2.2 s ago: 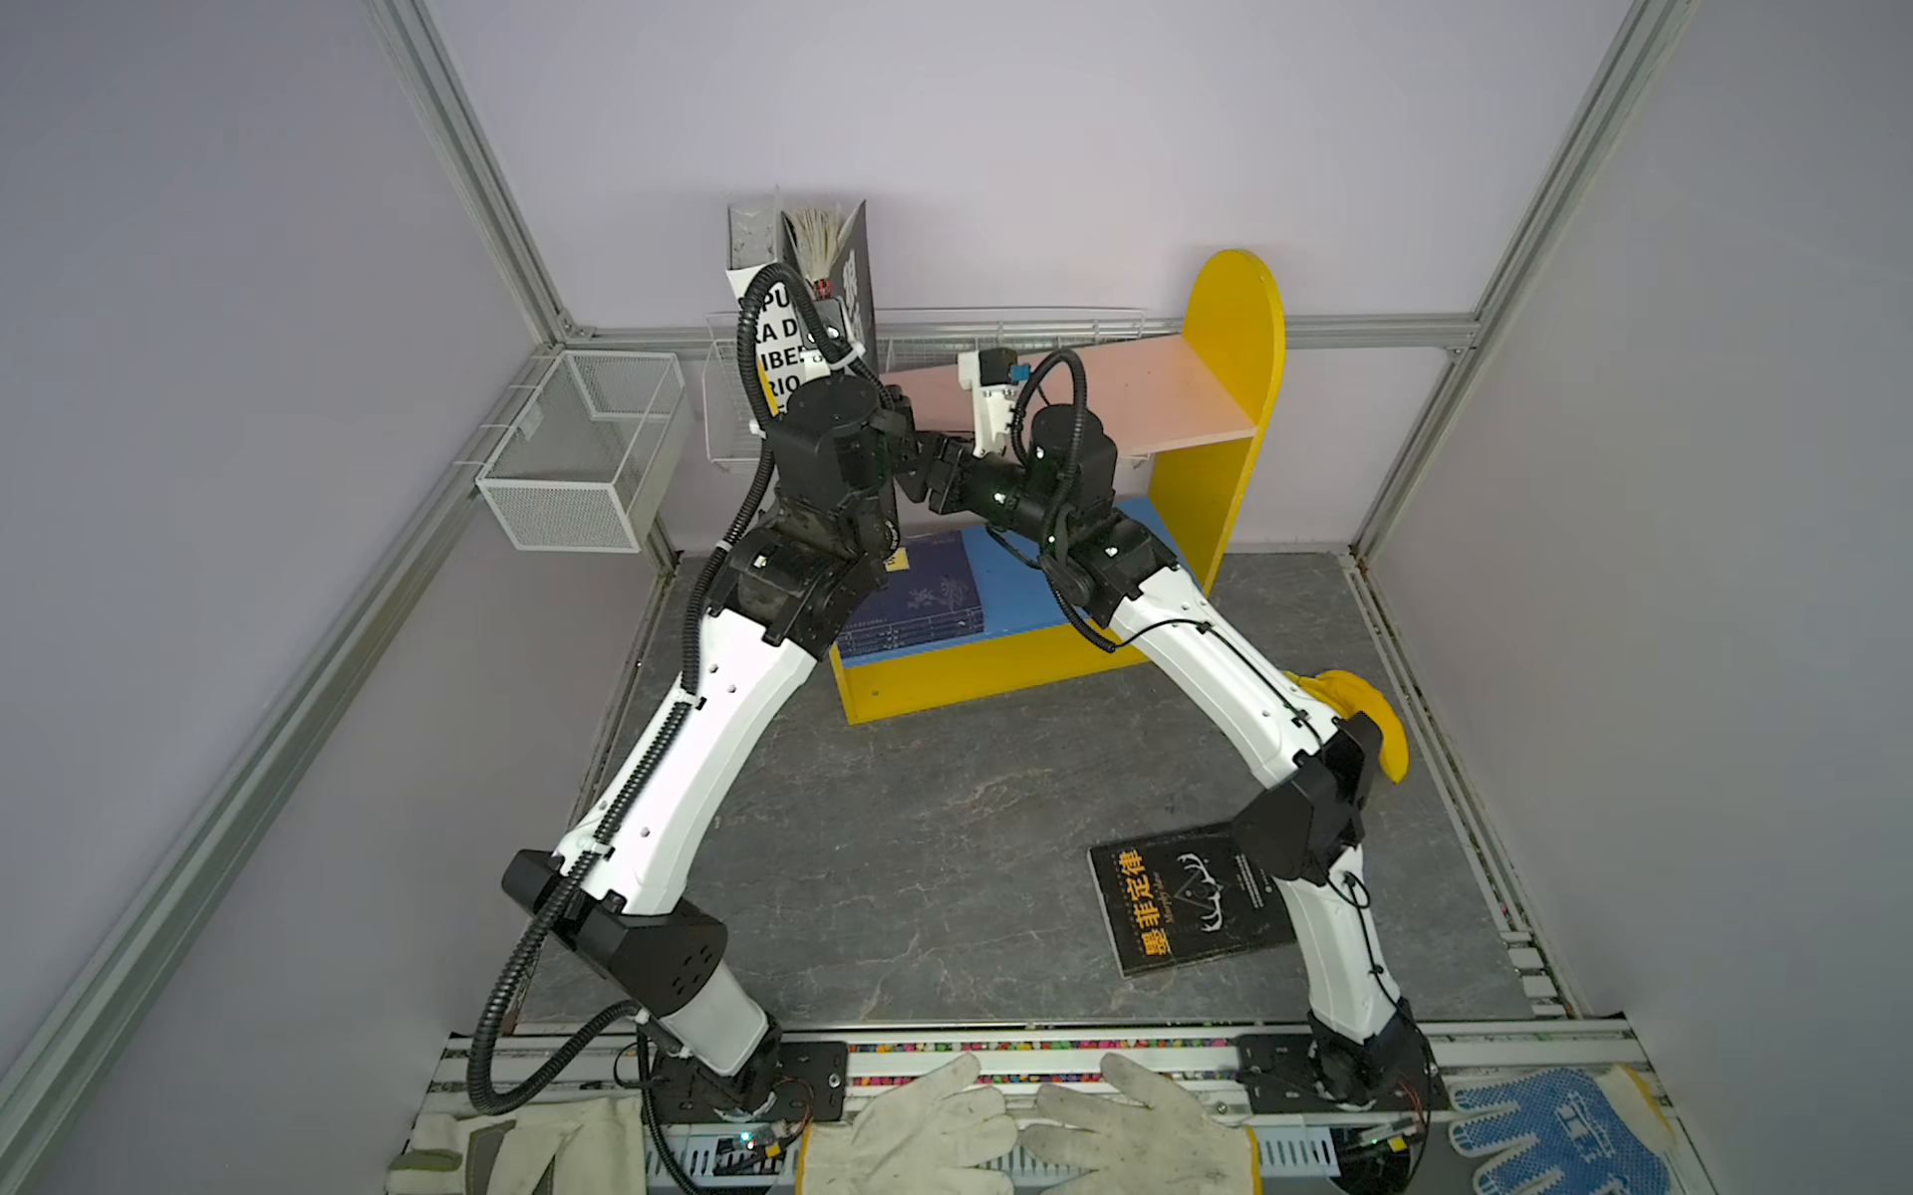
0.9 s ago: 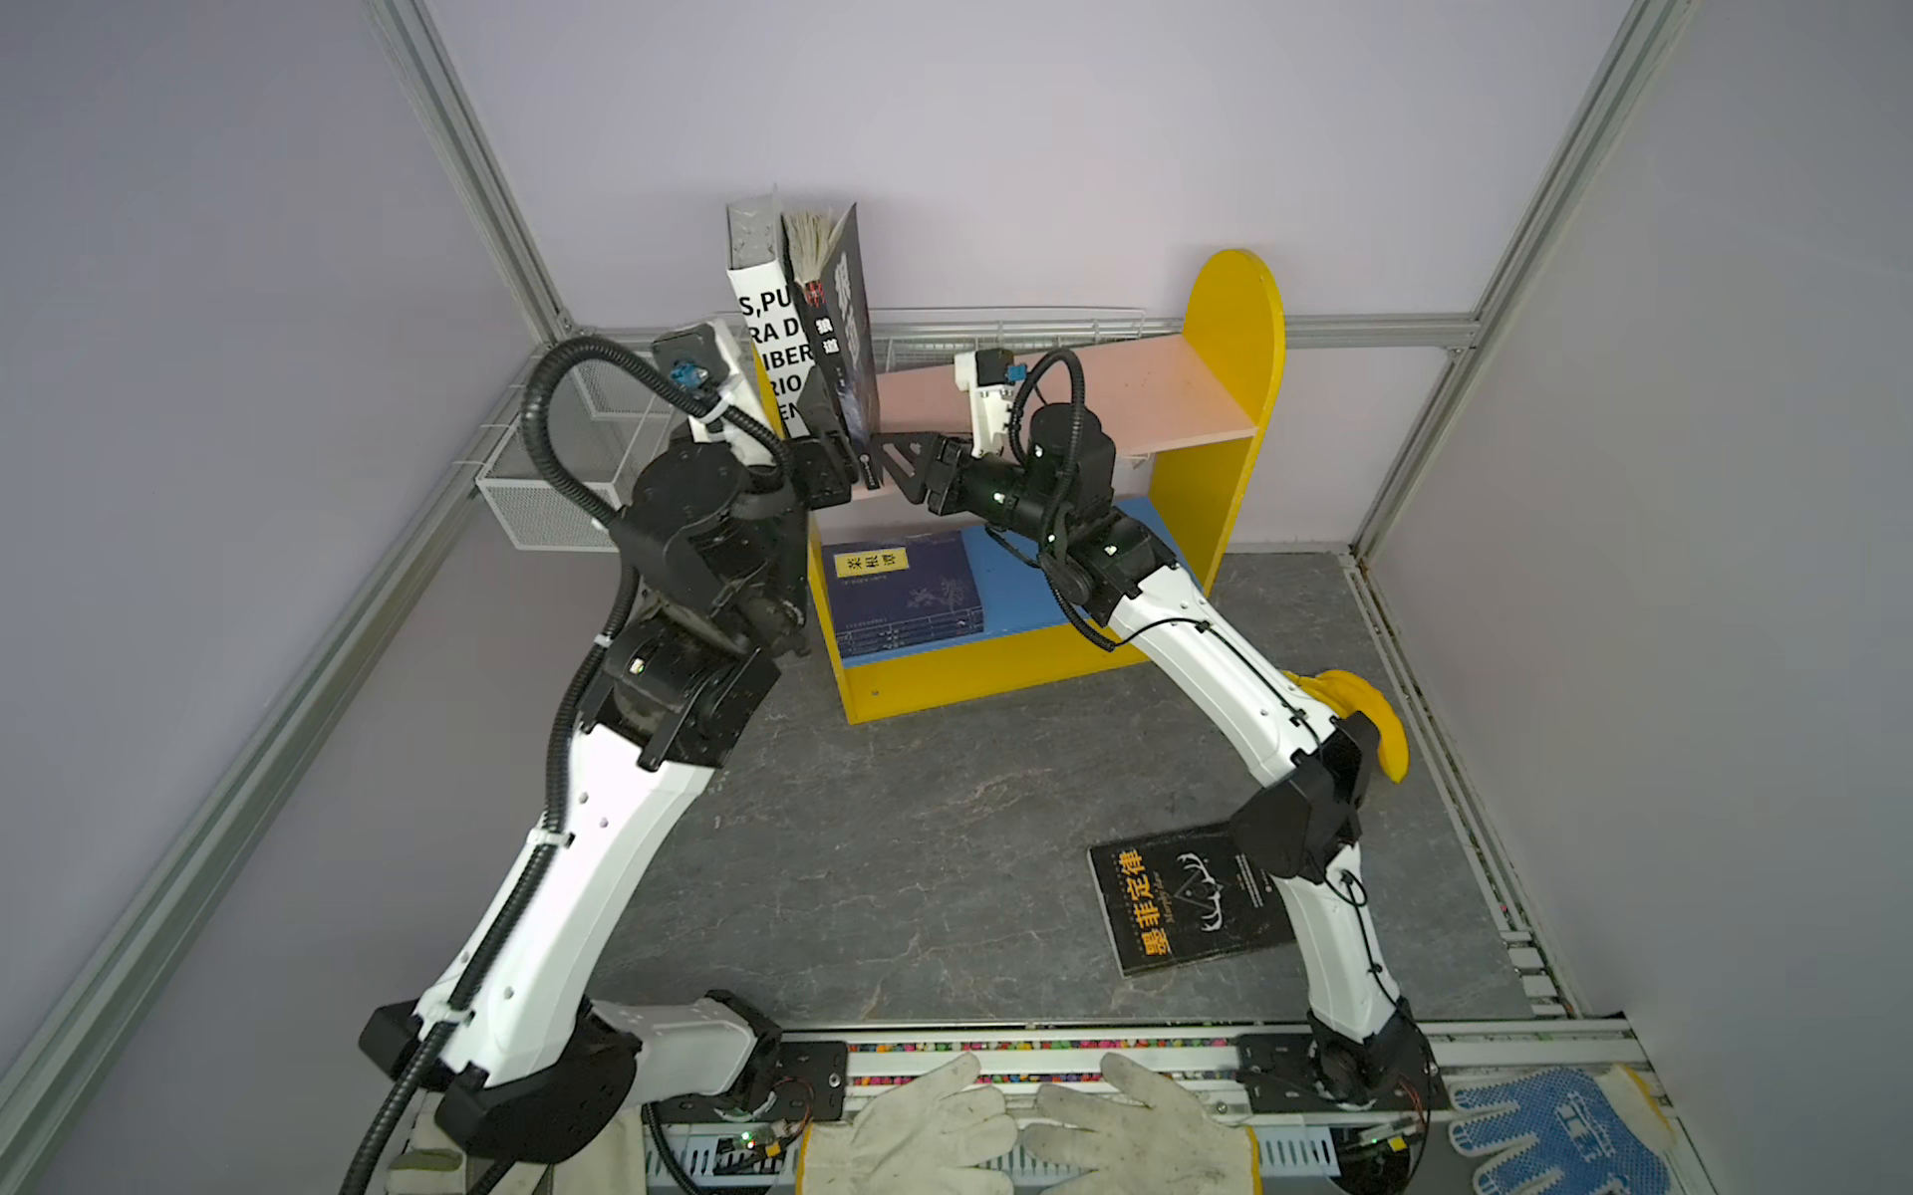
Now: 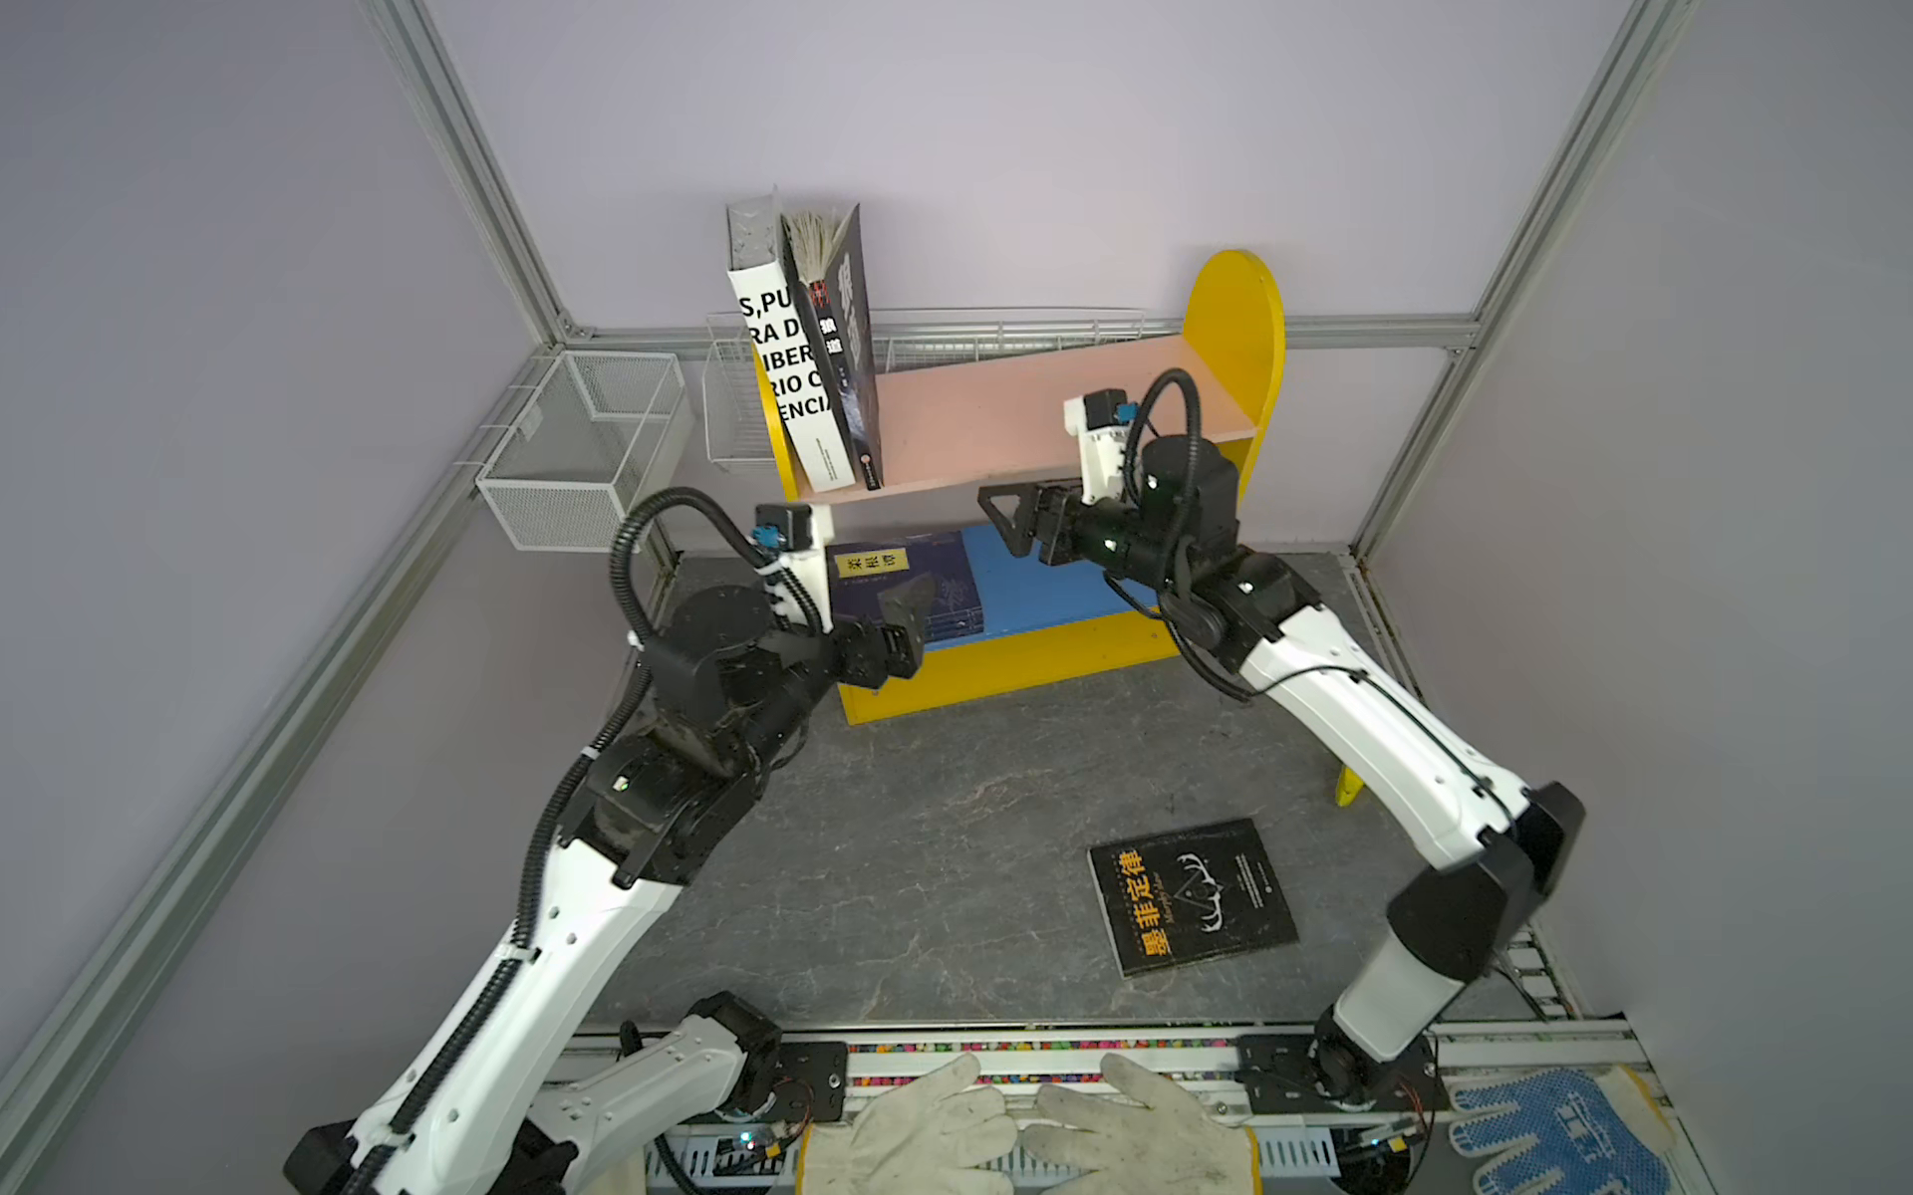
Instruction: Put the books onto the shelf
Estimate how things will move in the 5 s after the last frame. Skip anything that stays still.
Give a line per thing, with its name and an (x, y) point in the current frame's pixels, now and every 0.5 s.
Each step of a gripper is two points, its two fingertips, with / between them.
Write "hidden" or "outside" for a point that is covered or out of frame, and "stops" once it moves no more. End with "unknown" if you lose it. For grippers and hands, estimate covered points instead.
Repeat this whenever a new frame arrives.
black book with orange title: (1193, 896) (1193, 896) (1193, 896) (1193, 896) (1187, 888) (1184, 881) (1174, 883) (1151, 886) (1142, 887) (1142, 882) (1141, 851)
robot's left gripper: (835, 566)/(924, 577) (1013, 752)/(1077, 768) (1065, 866)/(1126, 880) (1098, 894)/(1156, 906) (1138, 806)/(1186, 813) (1116, 782)/(1161, 793) (1097, 867)/(1143, 876) (1160, 761)/(1191, 765) (1069, 856)/(1113, 863) (1044, 896)/(1086, 898) (1090, 848)/(1129, 851)
robot's right gripper: (978, 492)/(1028, 486) (1171, 694)/(1236, 715) (1198, 810)/(1267, 842) (1197, 819)/(1260, 852) (1183, 794)/(1237, 832) (1195, 796)/(1259, 833) (1202, 836)/(1266, 871) (1165, 821)/(1222, 862) (1169, 842)/(1236, 871) (1156, 840)/(1225, 868) (1158, 828)/(1220, 865)

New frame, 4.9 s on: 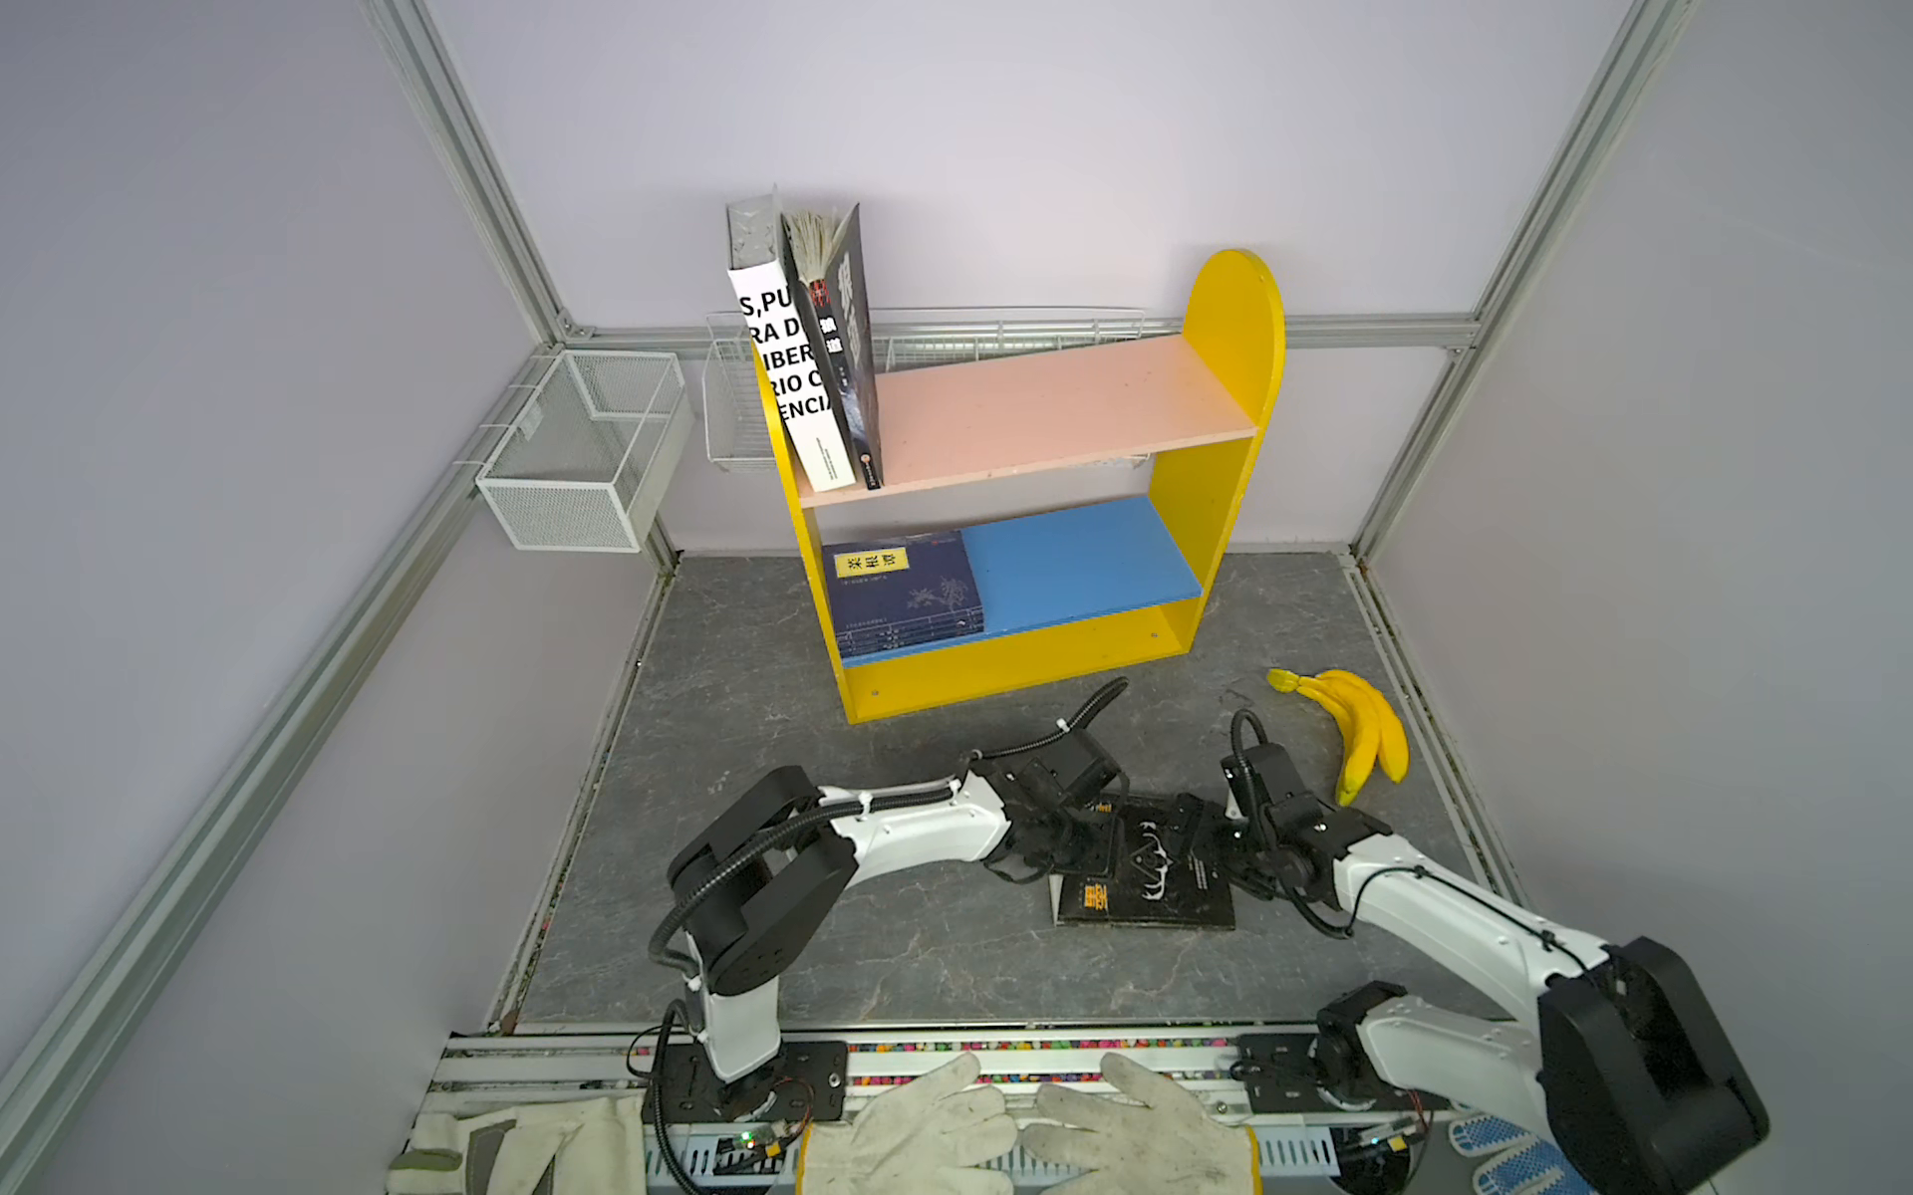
black book with orange title: (1142, 860) (1132, 830) (1123, 825) (1123, 824) (1113, 822) (1096, 806) (1075, 780) (1056, 760) (1047, 769) (1036, 779) (1025, 789)
robot's left gripper: (1089, 862)/(1128, 866) (1103, 728)/(1141, 731) (1032, 731)/(1082, 737) (1016, 848)/(1064, 831) (1031, 844)/(1070, 815) (1025, 819)/(1058, 791) (1013, 795)/(1041, 766) (1047, 756)/(1064, 727) (1012, 777)/(1039, 754) (1008, 786)/(1026, 773) (1001, 794)/(1009, 790)
robot's right gripper: (1156, 831)/(1220, 865) (1145, 837)/(1200, 882) (1159, 800)/(1226, 831) (1134, 800)/(1182, 801) (1131, 801)/(1170, 803) (1106, 795)/(1131, 797) (1088, 768)/(1111, 771) (1058, 756)/(1078, 759) (1046, 767)/(1066, 770) (1044, 776)/(1064, 779) (1058, 739)/(1104, 761)

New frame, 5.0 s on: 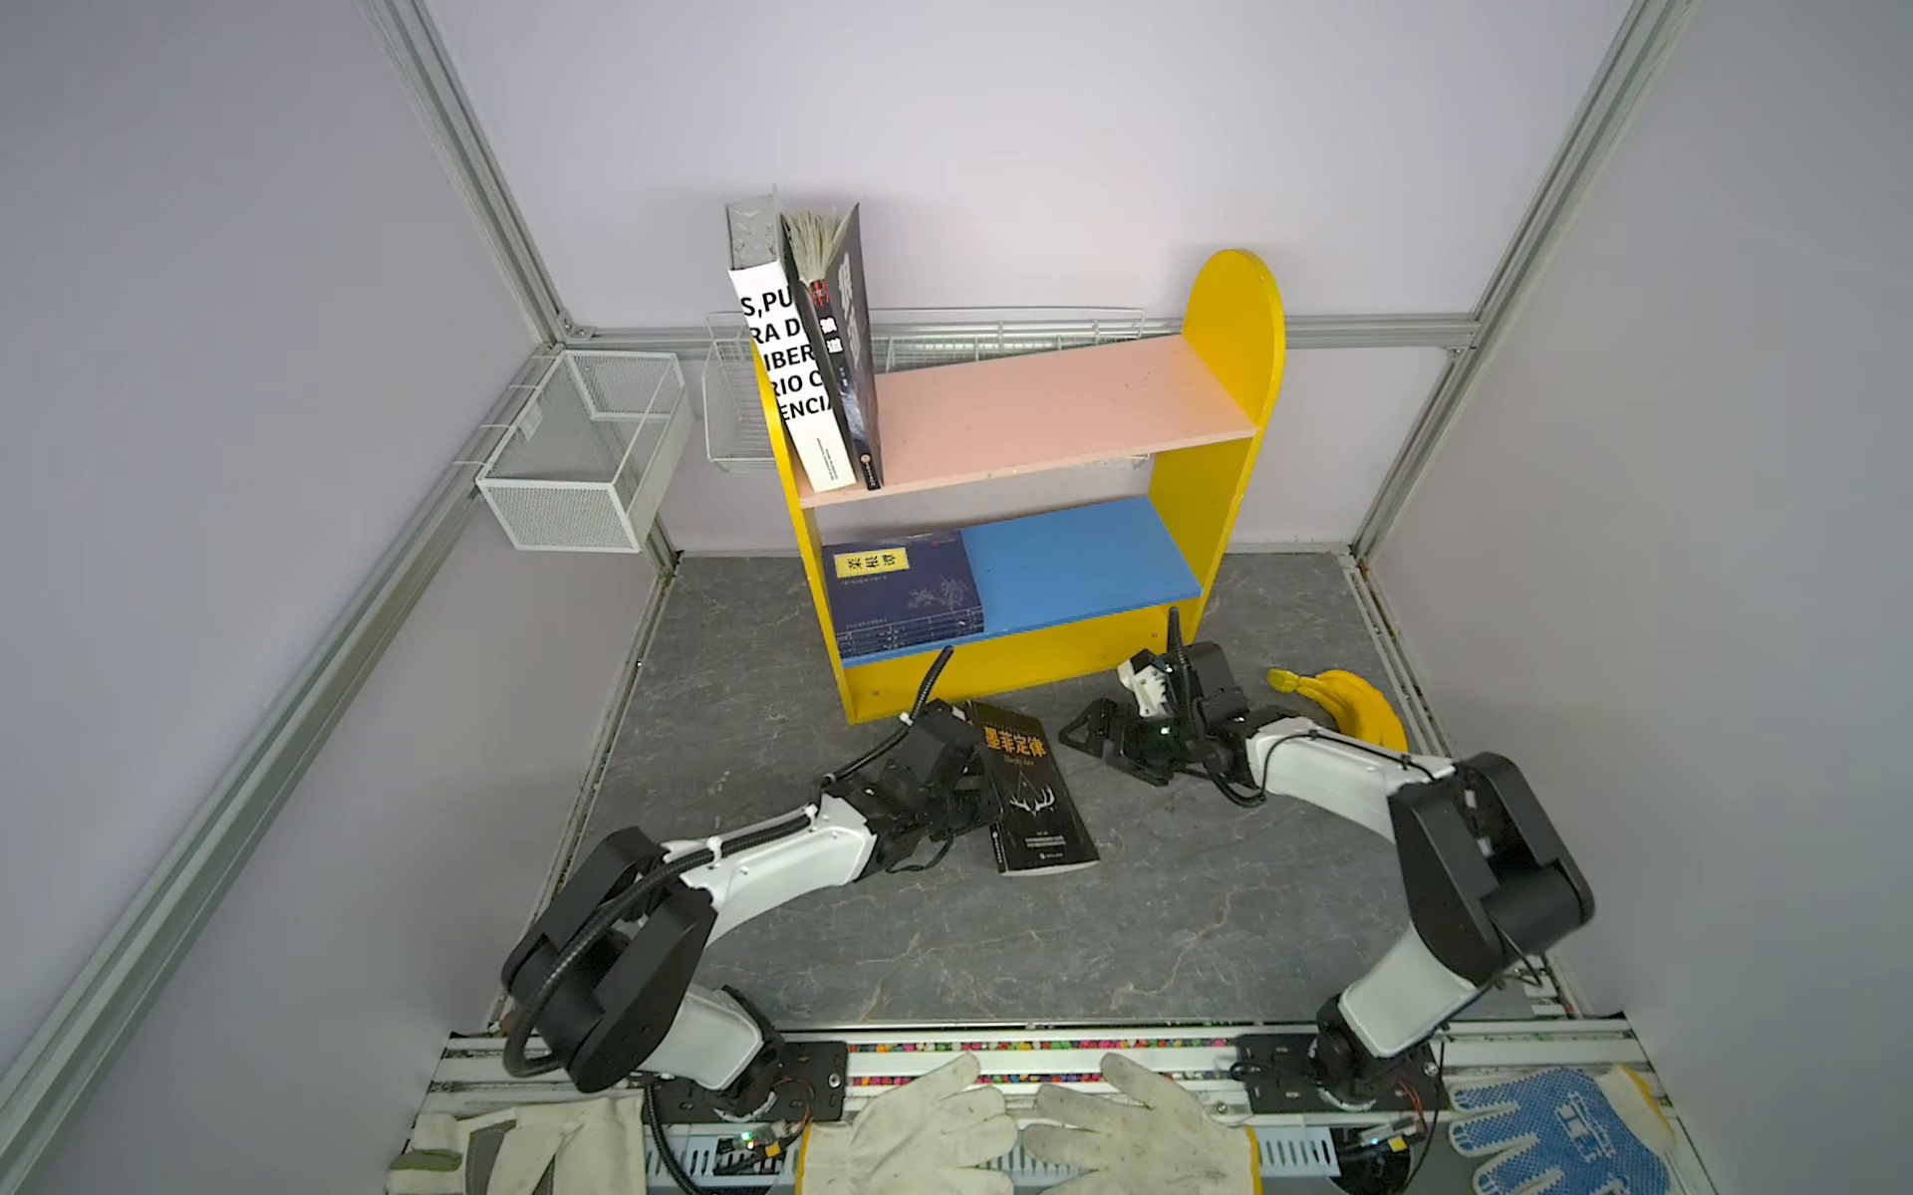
black book with orange title: (1025, 789) (998, 654) (955, 432) (922, 335) (899, 335) (876, 335) (865, 332) (872, 334) (890, 333) (912, 332) (915, 332)
robot's left gripper: (1001, 794)/(1009, 790) (983, 680)/(995, 683) (909, 399)/(925, 401) (901, 358)/(916, 358) (872, 380)/(886, 378) (871, 378)/(885, 376) (867, 374)/(881, 372) (857, 377)/(892, 371) (851, 376)/(926, 363) (822, 378)/(912, 360) (702, 318)/(795, 294)
robot's right gripper: (1058, 739)/(1103, 761) (1128, 603)/(1179, 610) (1148, 436)/(1201, 437) (1019, 378)/(1075, 382) (955, 384)/(1013, 389) (923, 393)/(982, 396) (914, 393)/(972, 393) (908, 384)/(964, 386) (923, 371)/(976, 378) (896, 377)/(947, 379) (905, 361)/(956, 367)

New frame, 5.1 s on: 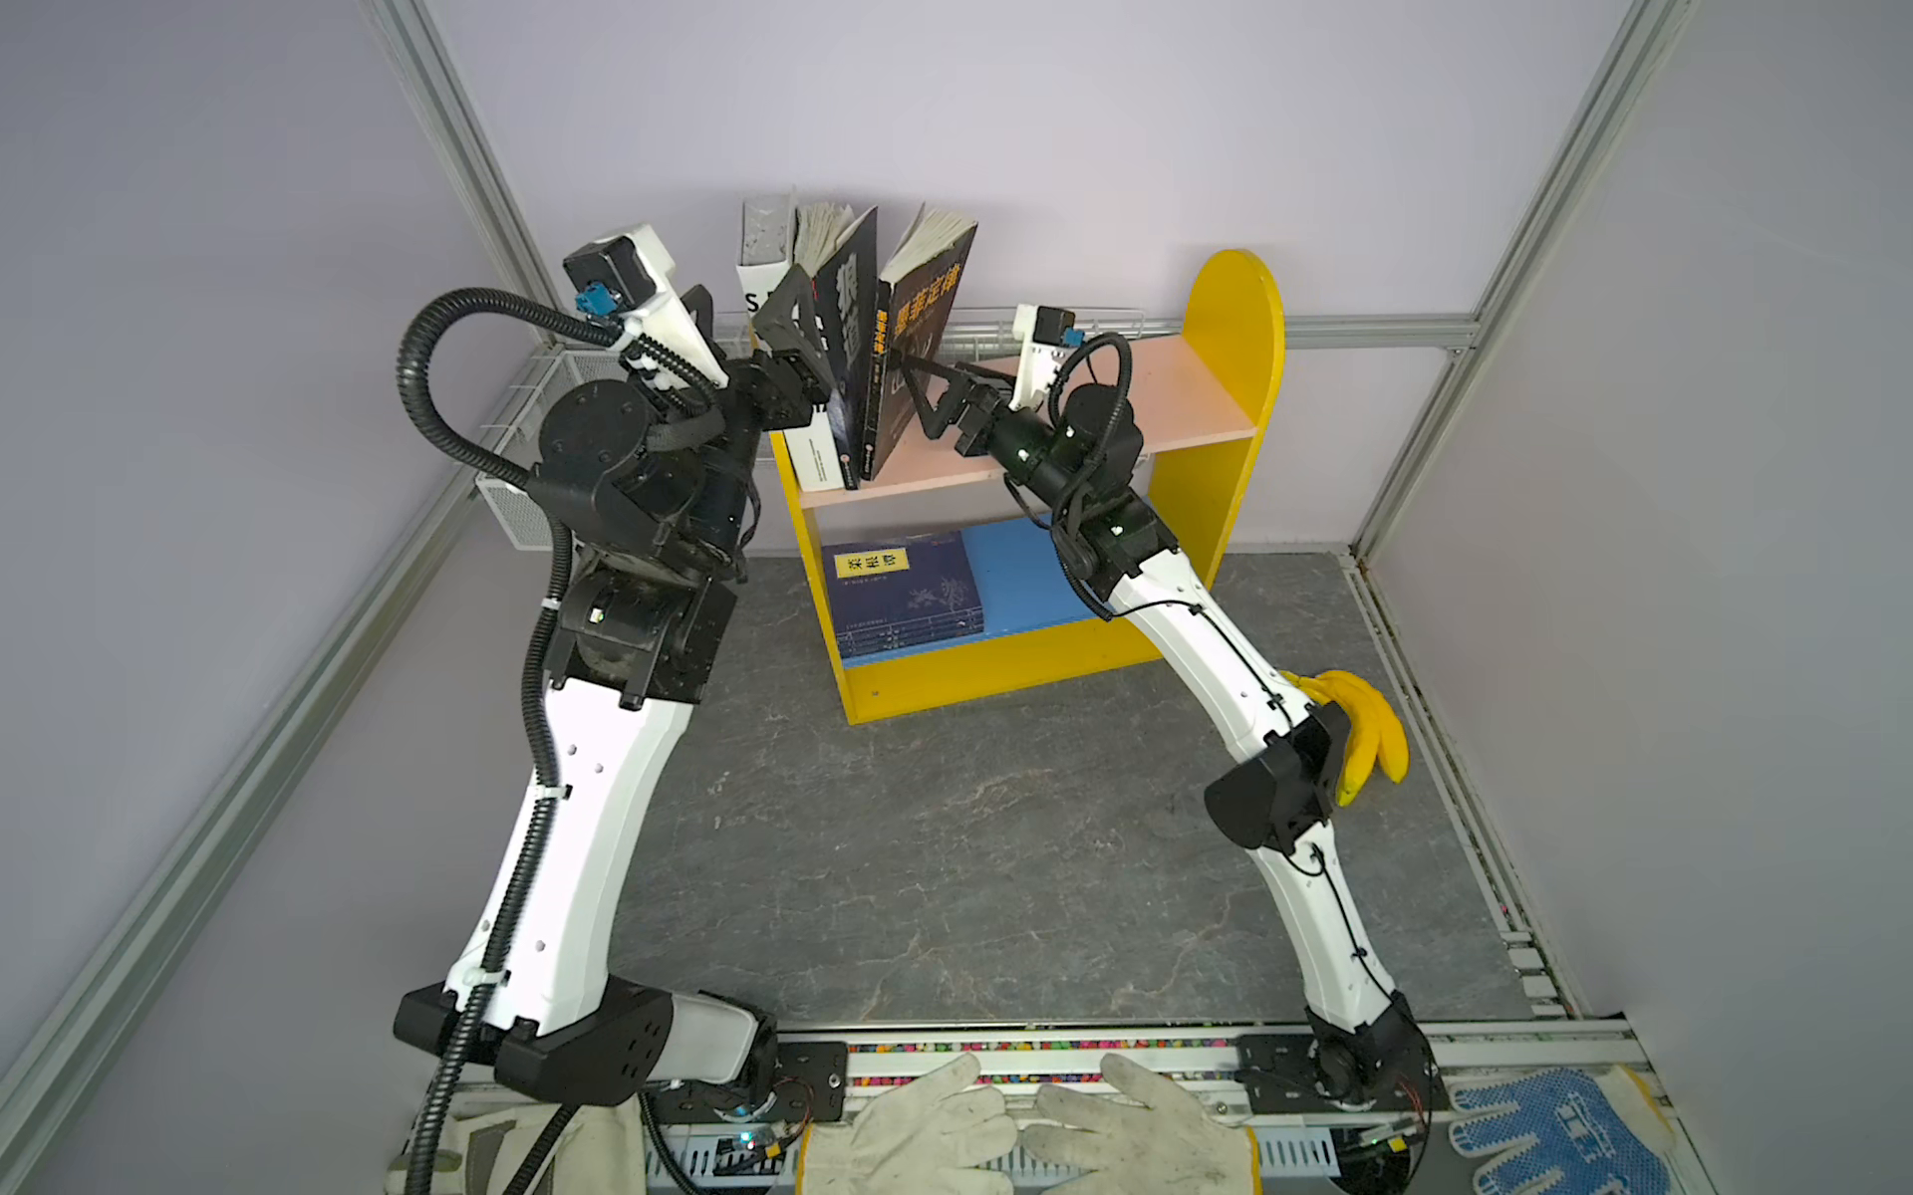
black book with orange title: (915, 332) (915, 332) (917, 332) (904, 330) (879, 329) (860, 329) (858, 329) (875, 331) (881, 332) (875, 332) (855, 329)
robot's left gripper: (712, 293)/(803, 277) (841, 322)/(914, 339) (854, 328)/(923, 347) (885, 355)/(902, 358) (865, 364)/(879, 364) (849, 358)/(862, 356) (848, 357)/(862, 355) (841, 356)/(878, 351) (772, 351)/(838, 337) (743, 356)/(822, 346) (799, 361)/(865, 364)
robot's right gripper: (907, 359)/(956, 365) (905, 360)/(954, 366) (904, 363)/(950, 368) (905, 366)/(949, 369) (904, 369)/(946, 370) (897, 374)/(938, 375) (894, 377)/(934, 377) (893, 376)/(932, 377) (891, 376)/(929, 377) (883, 380)/(922, 378) (855, 400)/(897, 390)

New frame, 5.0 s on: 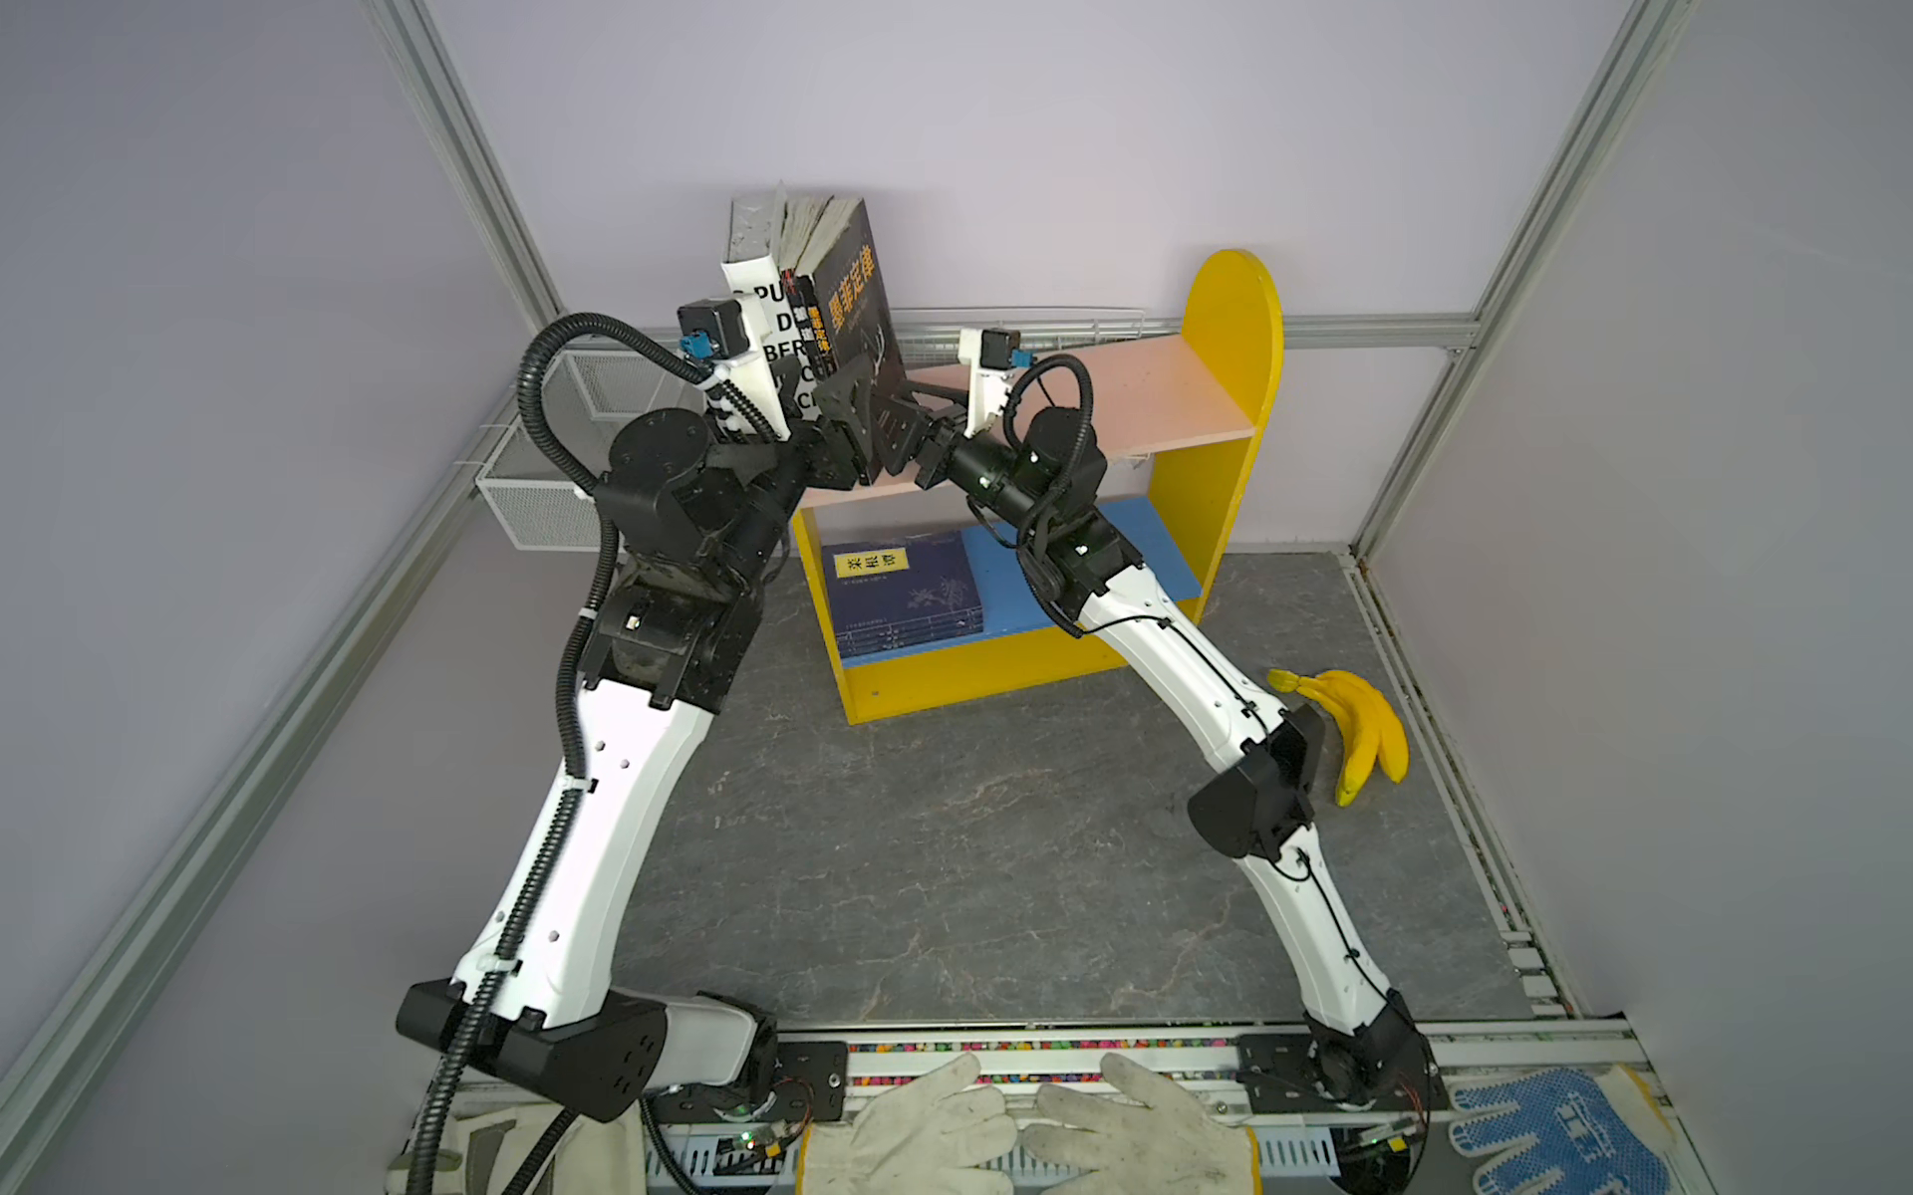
robot's left gripper: (799, 361)/(865, 364) (806, 360)/(869, 362) (793, 355)/(857, 356) (771, 356)/(838, 357) (831, 337)/(891, 343) (839, 342)/(891, 345) (841, 343)/(886, 344) (858, 345)/(878, 344) (851, 345)/(864, 344) (844, 350)/(857, 347) (837, 353)/(870, 345)
robot's right gripper: (855, 400)/(897, 390) (860, 411)/(910, 394) (860, 421)/(910, 401) (871, 425)/(923, 402) (881, 417)/(933, 396) (880, 417)/(930, 394) (880, 414)/(928, 391) (880, 413)/(928, 392) stops

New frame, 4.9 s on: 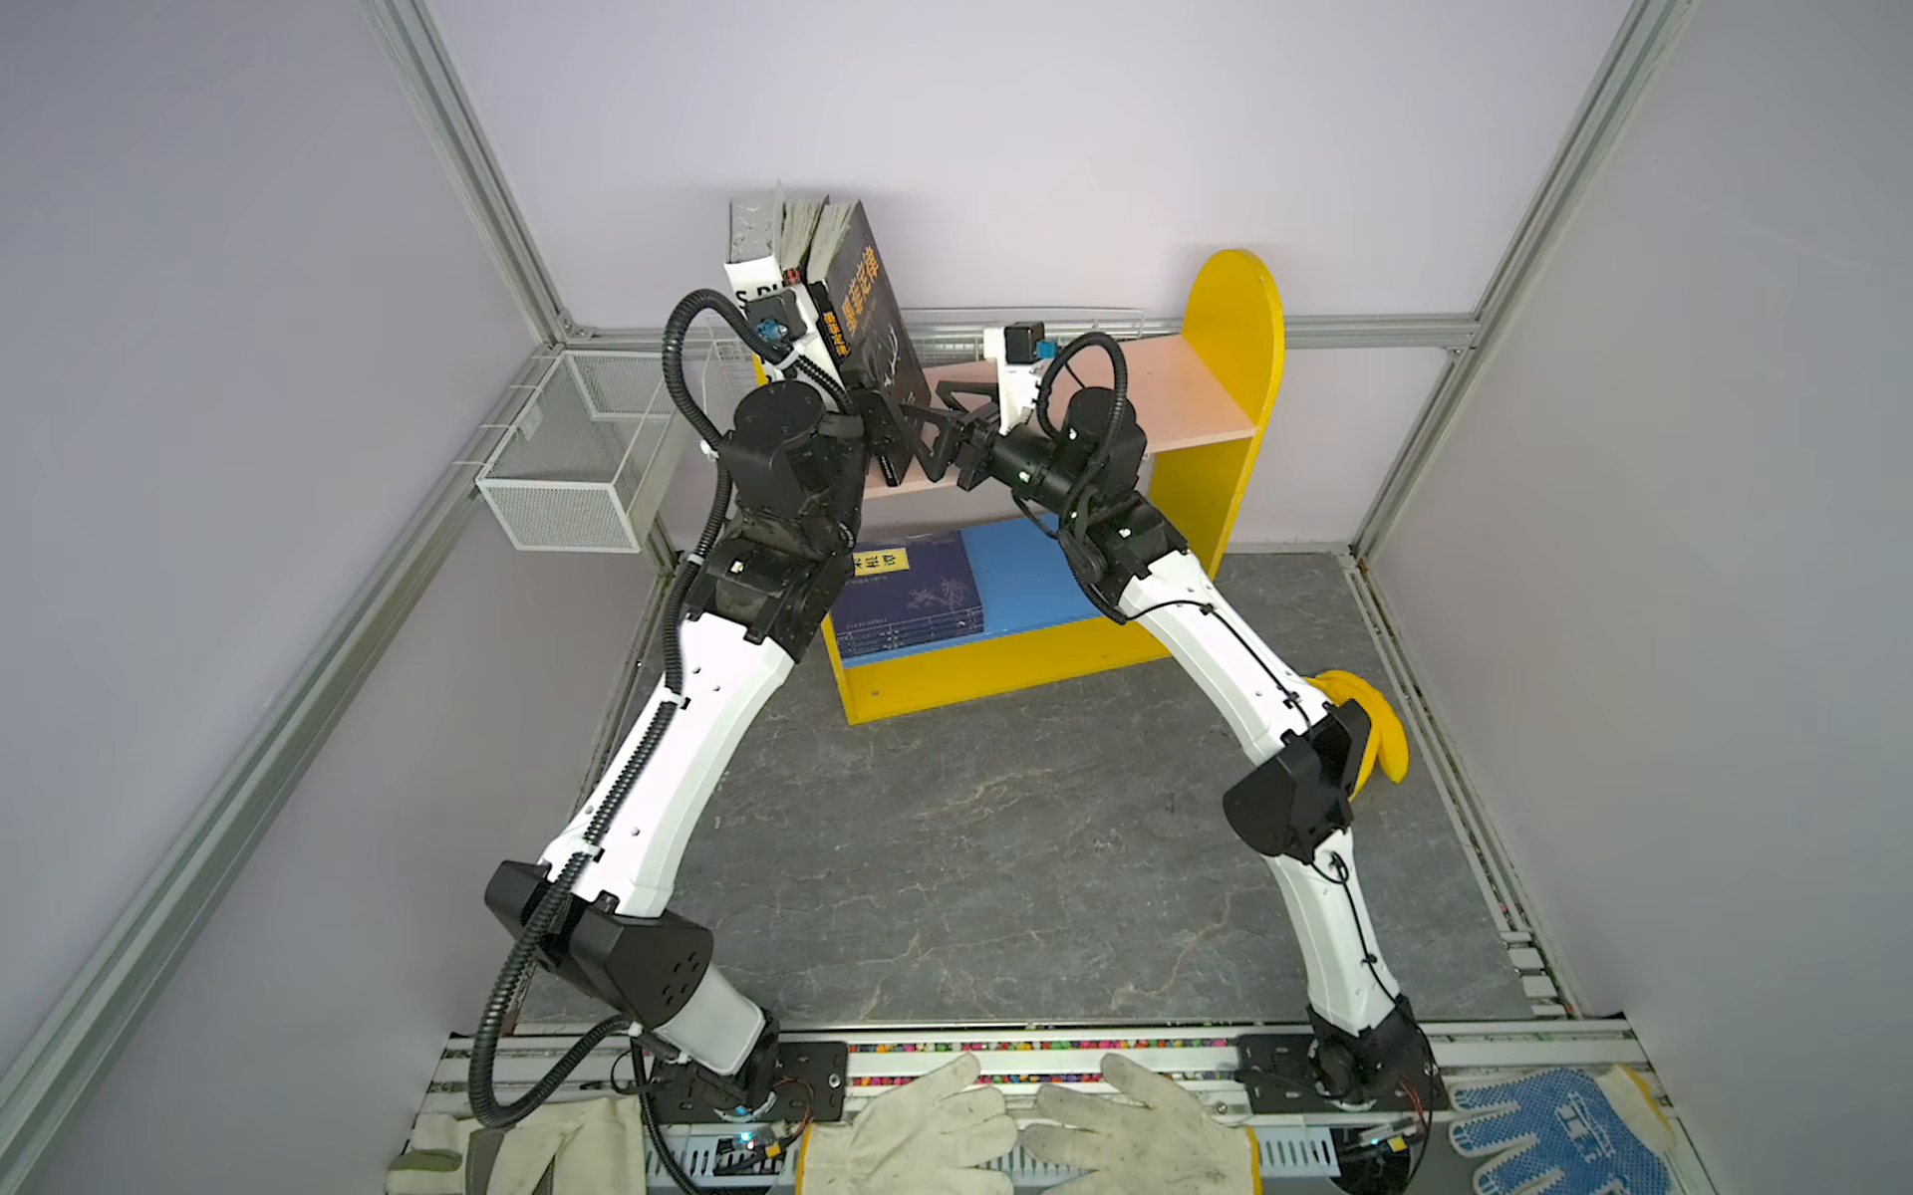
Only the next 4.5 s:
robot's left gripper: (837, 352)/(867, 346) (812, 356)/(879, 340) (760, 363)/(840, 342) (667, 442)/(768, 420) (710, 599)/(802, 580) (706, 702)/(784, 676) (699, 715)/(774, 690) stops
robot's right gripper: (893, 407)/(939, 387) (894, 407)/(940, 386) (896, 408)/(942, 388) (907, 424)/(956, 403) (1005, 521)/(1067, 492) (1224, 674)/(1299, 678) (1297, 703)/(1373, 724) (1287, 718)/(1357, 735) (1266, 704)/(1334, 714) (1264, 710)/(1331, 719)

